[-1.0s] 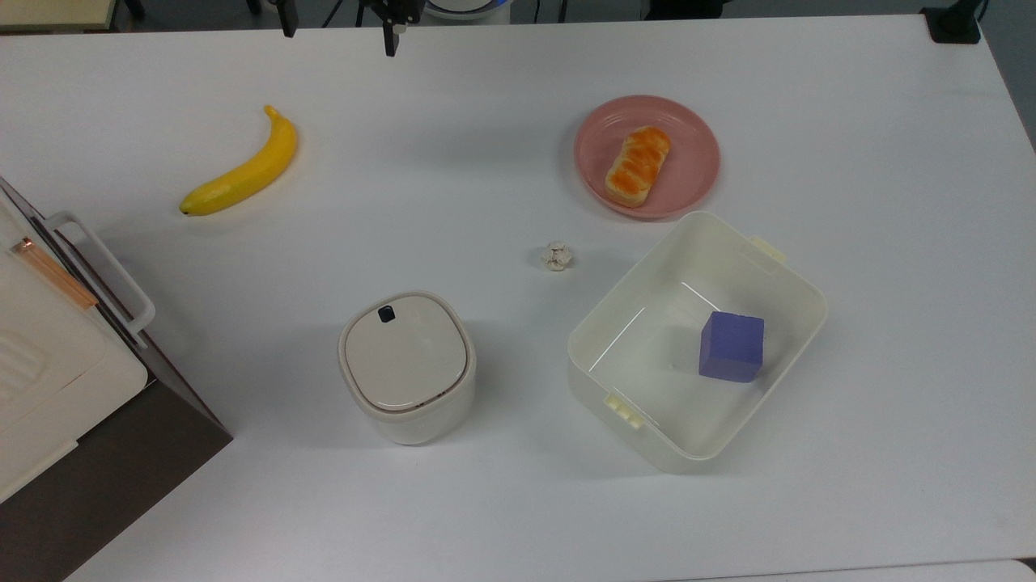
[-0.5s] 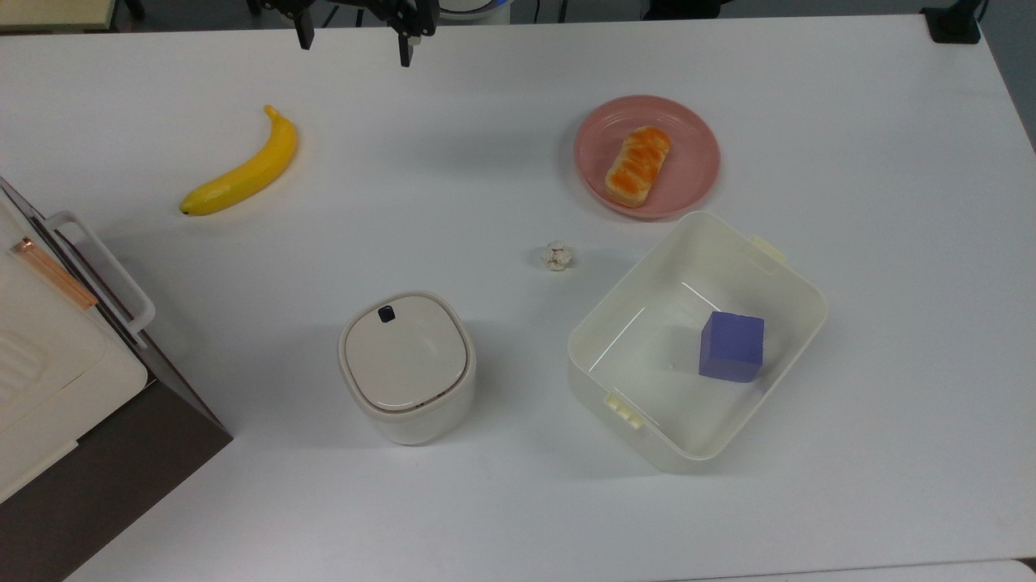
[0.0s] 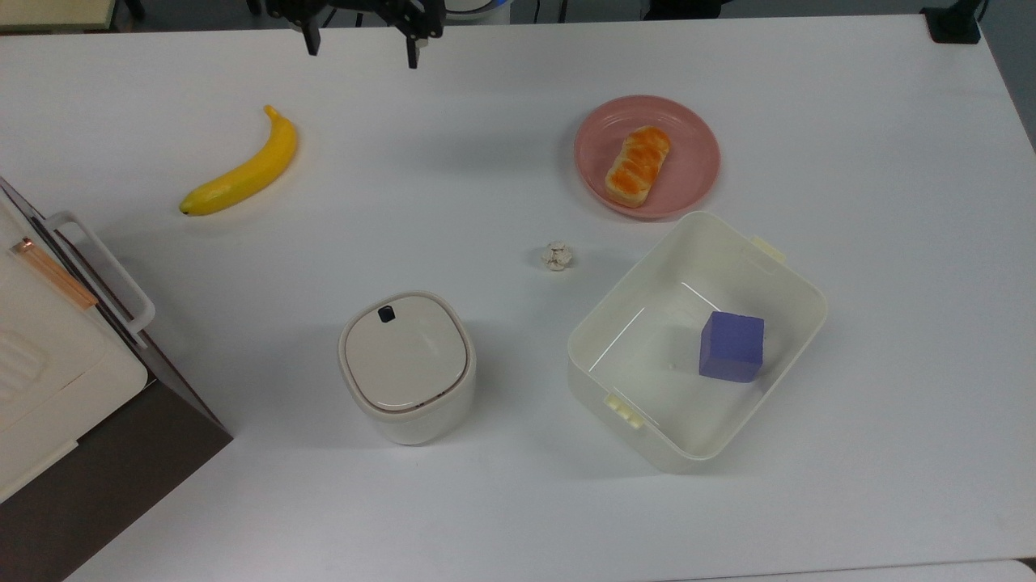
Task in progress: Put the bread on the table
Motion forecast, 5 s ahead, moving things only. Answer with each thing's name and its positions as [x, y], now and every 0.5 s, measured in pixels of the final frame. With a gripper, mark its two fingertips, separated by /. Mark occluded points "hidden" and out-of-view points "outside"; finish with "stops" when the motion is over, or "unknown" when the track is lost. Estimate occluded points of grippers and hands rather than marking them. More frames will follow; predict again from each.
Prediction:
golden bread roll: [638, 165] [638, 165] [638, 165] [638, 165] [638, 165] [638, 165] [639, 167] [643, 167] [616, 149] [527, 163] [494, 161]
gripper: [320, 49]/[410, 62] [426, 83]/[501, 82] [493, 107]/[565, 125] [605, 101]/[672, 122] [627, 122]/[692, 143] [624, 141]/[684, 163] [618, 152]/[670, 171] [640, 167]/[653, 170] [622, 138]/[630, 139] [521, 160]/[529, 160] [490, 158]/[497, 158]

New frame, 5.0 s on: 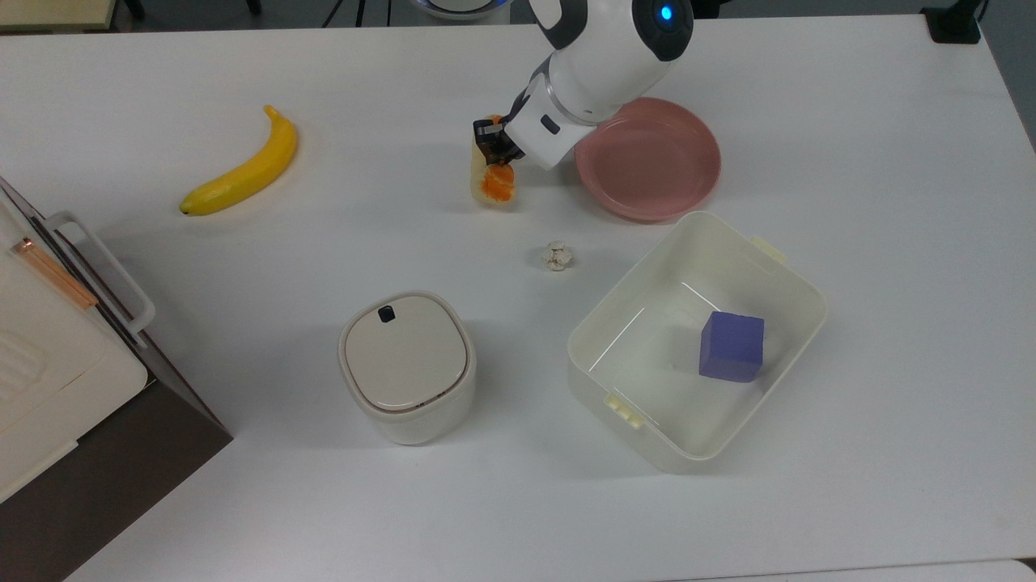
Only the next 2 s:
gripper: [491, 158]/[498, 158] [460, 146]/[509, 150] [355, 80]/[442, 94] [303, 26]/[394, 41] [323, 52]/[411, 70]

